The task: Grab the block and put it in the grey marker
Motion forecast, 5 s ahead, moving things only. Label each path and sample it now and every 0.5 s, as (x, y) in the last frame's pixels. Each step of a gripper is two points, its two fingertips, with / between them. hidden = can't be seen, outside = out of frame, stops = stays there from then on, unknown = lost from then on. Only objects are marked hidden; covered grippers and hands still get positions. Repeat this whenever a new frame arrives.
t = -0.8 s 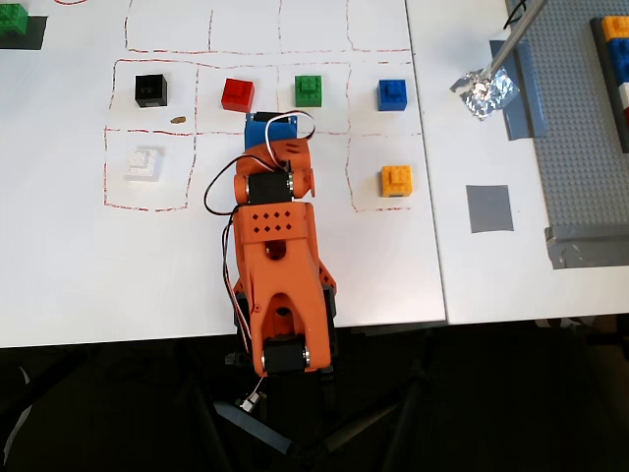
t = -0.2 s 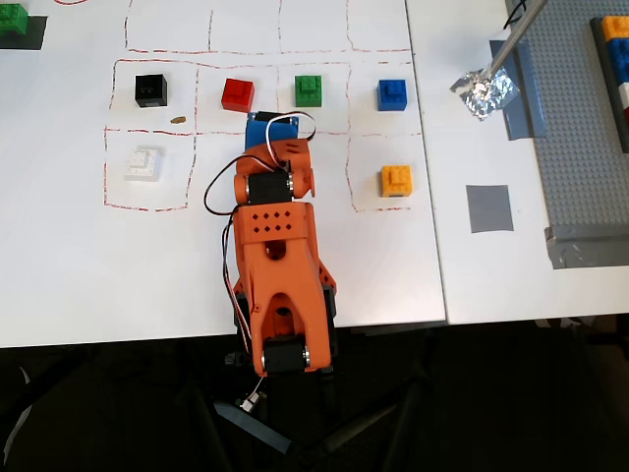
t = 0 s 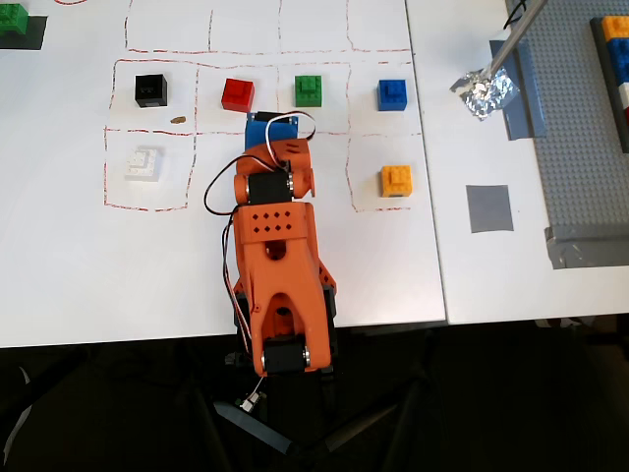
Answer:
gripper: (267, 120)/(267, 120) (271, 147)/(271, 147) (292, 127)/(292, 127) (298, 105)/(344, 102) (302, 104)/(354, 104) (302, 111)/(350, 113) (303, 108)/(328, 109) (303, 96)/(330, 94) (374, 152)/(403, 155) (449, 183)/(476, 189) (496, 200)/(525, 203)

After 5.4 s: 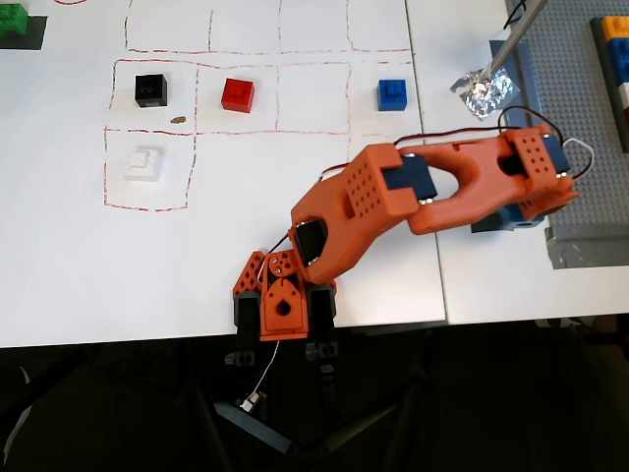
gripper: (495, 213)/(523, 214) (502, 219)/(530, 217) (441, 231)/(479, 233) (395, 170)/(422, 172) (317, 120)/(324, 119) (276, 101)/(276, 101) (274, 130)/(274, 130) (272, 138)/(272, 138) (272, 131)/(272, 131) (271, 125)/(271, 125) (271, 125)/(271, 125)

